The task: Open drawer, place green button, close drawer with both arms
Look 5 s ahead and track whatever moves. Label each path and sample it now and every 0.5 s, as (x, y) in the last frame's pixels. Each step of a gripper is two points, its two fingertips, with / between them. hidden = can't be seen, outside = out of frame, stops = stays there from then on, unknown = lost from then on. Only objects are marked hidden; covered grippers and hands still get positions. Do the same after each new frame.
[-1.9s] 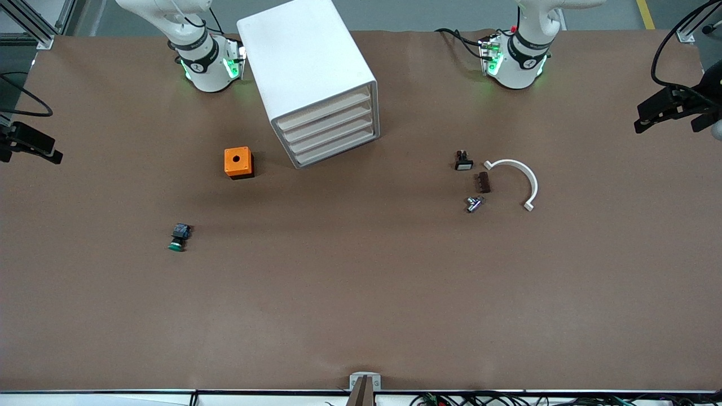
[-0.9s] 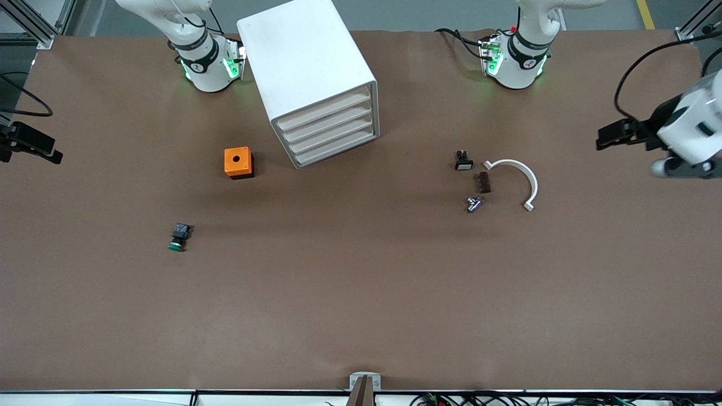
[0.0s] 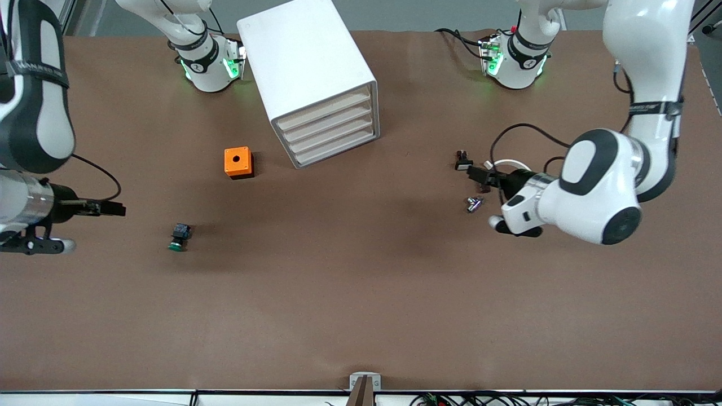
green push button: (179, 237) (179, 237) (179, 237) (179, 237) (179, 237) (179, 237) (179, 237) (176, 238) (169, 233) (179, 204) (239, 186)
white drawer: (315, 107) (315, 107) (315, 107) (315, 107) (315, 107) (315, 107) (315, 107) (316, 110) (322, 120) (330, 136) (336, 147)
robot's left gripper: (469, 170)/(497, 176) (409, 163)/(430, 177) (383, 163)/(393, 178) (354, 151)/(361, 165) (340, 139)/(346, 152) (335, 133)/(340, 145) (328, 130)/(332, 140) (324, 132)/(324, 134) (331, 145)/(332, 147) (339, 161)/(340, 162) (348, 175)/(348, 177)
robot's right gripper: (85, 209)/(122, 211) (122, 228)/(154, 231) (149, 234)/(178, 238) (156, 228)/(183, 234) (161, 229)/(188, 236) (166, 230)/(187, 235) (172, 231)/(184, 234) (172, 233)/(184, 236) (158, 226)/(171, 228) (177, 193)/(192, 198) (243, 171)/(255, 181)

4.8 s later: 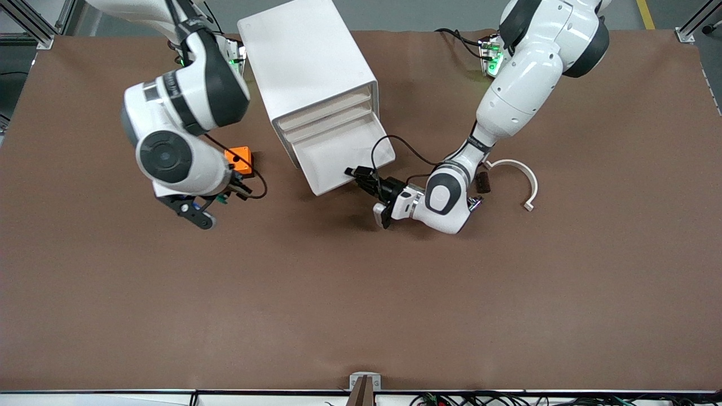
green push button: (226, 189) (268, 180) (310, 170) (325, 169) (331, 169) (337, 170) (339, 170) (340, 169) (341, 169) (339, 167) (332, 155)
robot's left gripper: (345, 171)/(345, 172) (349, 179)/(350, 180) (362, 190)/(366, 199) (396, 207)/(406, 225) (425, 220)/(440, 240) (433, 231)/(458, 247) (428, 235)/(460, 238) (400, 229)/(431, 222) (372, 219)/(401, 209) (349, 201)/(377, 191) (332, 183)/(359, 172)
robot's right gripper: (225, 177)/(239, 186) (280, 160)/(289, 172) (312, 160)/(320, 173) (334, 156)/(340, 168) (338, 159)/(344, 170) (341, 161)/(347, 172) (341, 159)/(349, 175) (328, 134)/(344, 162) (268, 116)/(287, 150) (165, 109)/(195, 137) (102, 133)/(136, 148)

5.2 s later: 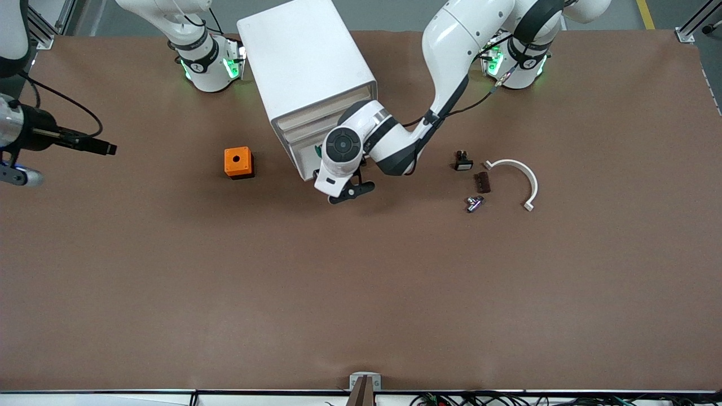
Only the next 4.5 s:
white drawer: (327, 132) (319, 117) (315, 109) stops
robot's left gripper: (325, 177)/(352, 167) (312, 162)/(339, 154) (306, 154)/(332, 145) (325, 190)/(353, 181) (391, 243)/(421, 234) (464, 259)/(499, 255) (547, 248)/(588, 246) (614, 195)/(662, 192) (612, 148)/(660, 145) (610, 146)/(657, 143)
robot's right gripper: (80, 139)/(114, 149) (29, 151)/(71, 158) (4, 148)/(50, 155) stops

